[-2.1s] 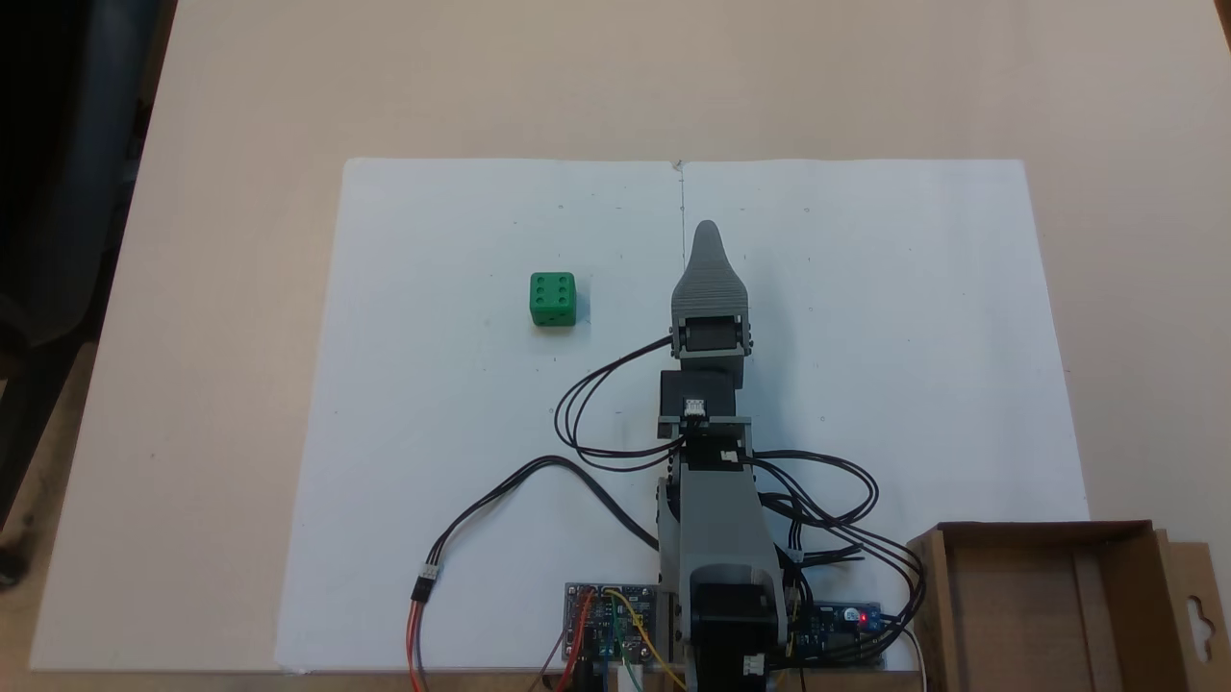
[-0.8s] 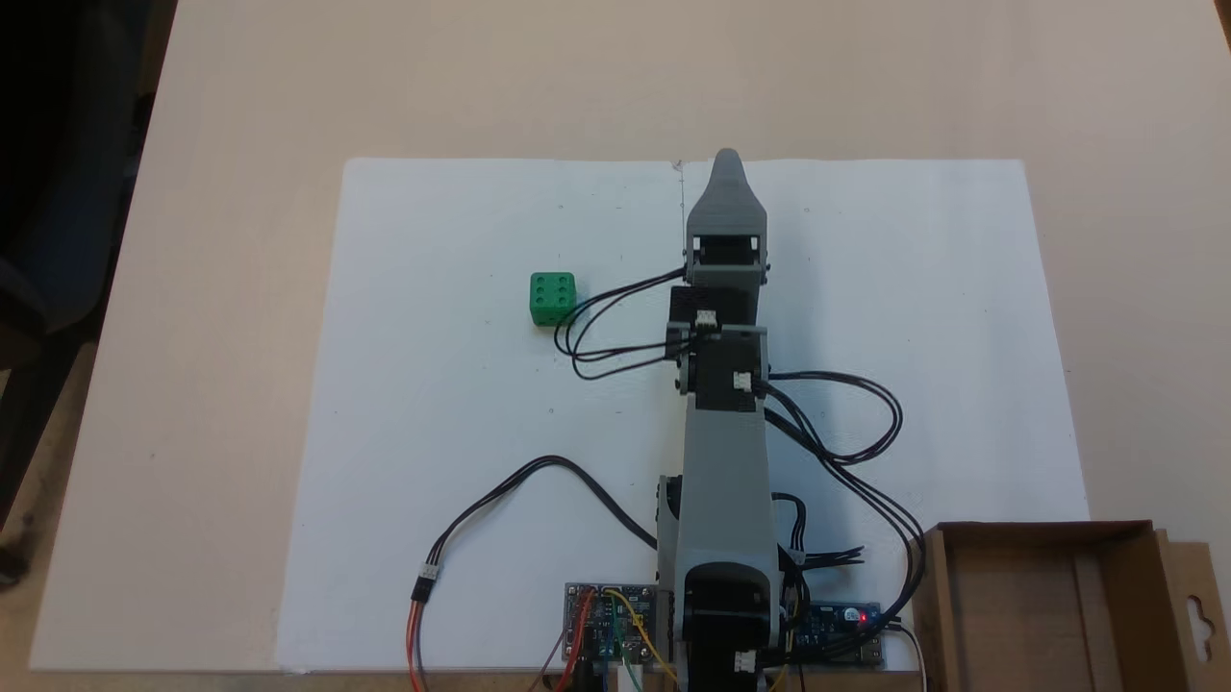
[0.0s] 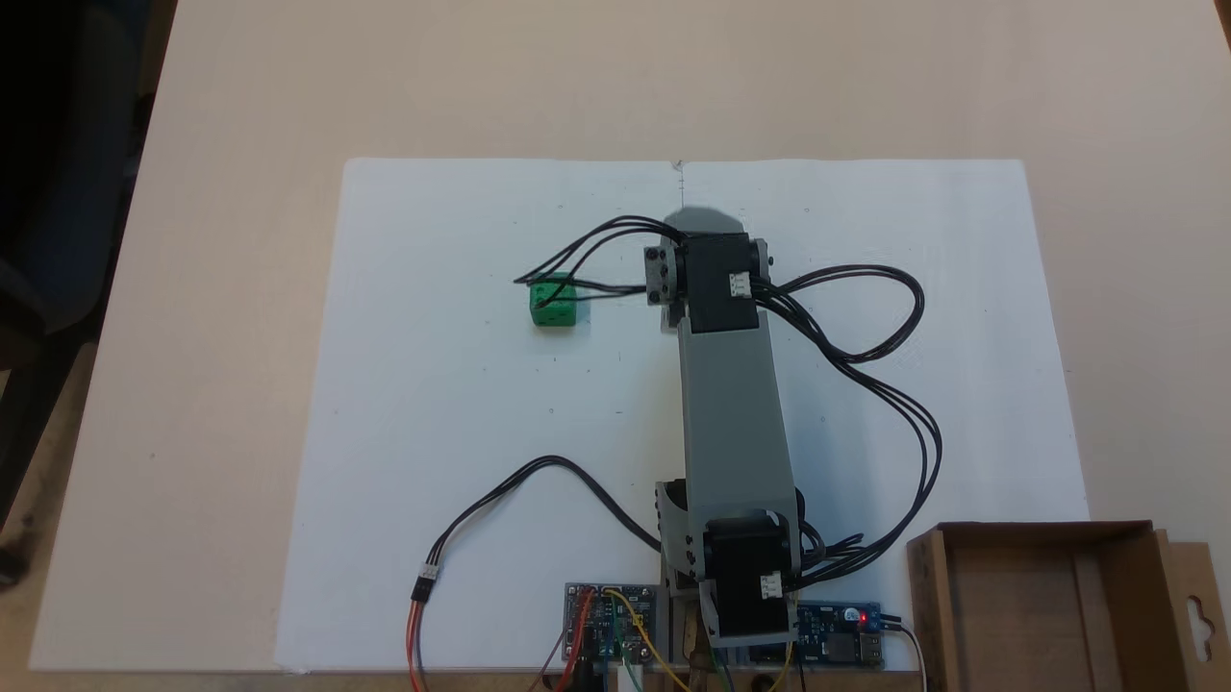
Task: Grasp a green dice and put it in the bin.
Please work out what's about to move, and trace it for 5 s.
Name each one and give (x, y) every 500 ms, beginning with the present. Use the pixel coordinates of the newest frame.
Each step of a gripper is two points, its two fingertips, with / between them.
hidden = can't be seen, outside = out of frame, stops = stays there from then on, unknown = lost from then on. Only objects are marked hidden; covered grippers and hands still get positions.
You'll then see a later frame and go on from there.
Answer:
gripper: (668, 193)/(680, 268) (608, 249)/(647, 309) (514, 237)/(571, 277) (463, 216)/(526, 250) (458, 234)/(521, 262) (455, 236)/(516, 263) (467, 259)/(527, 284) (470, 258)/(528, 284) (478, 278)/(534, 302) (484, 289)/(538, 311) (508, 299)/(538, 311)

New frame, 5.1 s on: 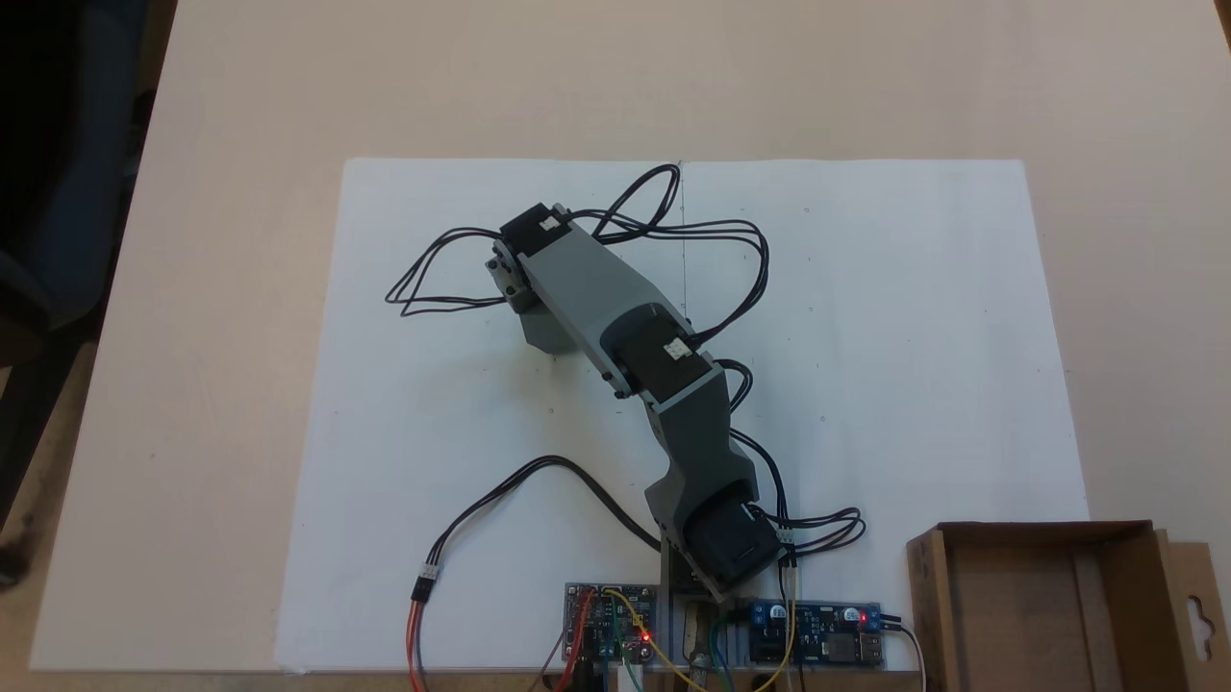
gripper: (507, 299)/(537, 311) (517, 259)/(547, 274) (548, 168)/(577, 191) (905, 116)/(888, 154) (1183, 402)/(1131, 403) (1213, 590)/(1162, 564) (1170, 643)/(1125, 611) (1178, 664)/(1102, 609) outside/(1138, 545) (1127, 232)/(1054, 283) (785, 51)/(771, 129)

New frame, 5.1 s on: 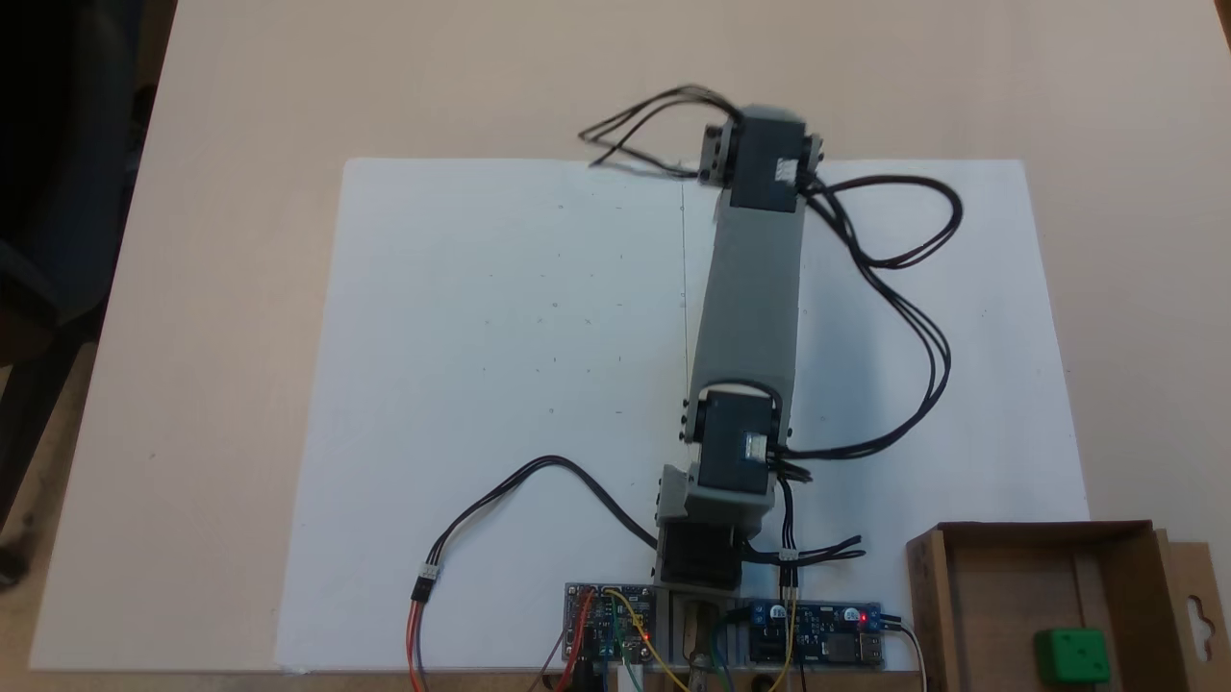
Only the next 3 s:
gripper: (747, 84)/(739, 159) (711, 74)/(707, 146) (741, 59)/(732, 120) (732, 133)/(724, 180) (723, 209)/(714, 249) (728, 219)/(717, 244) (735, 219)/(721, 245)

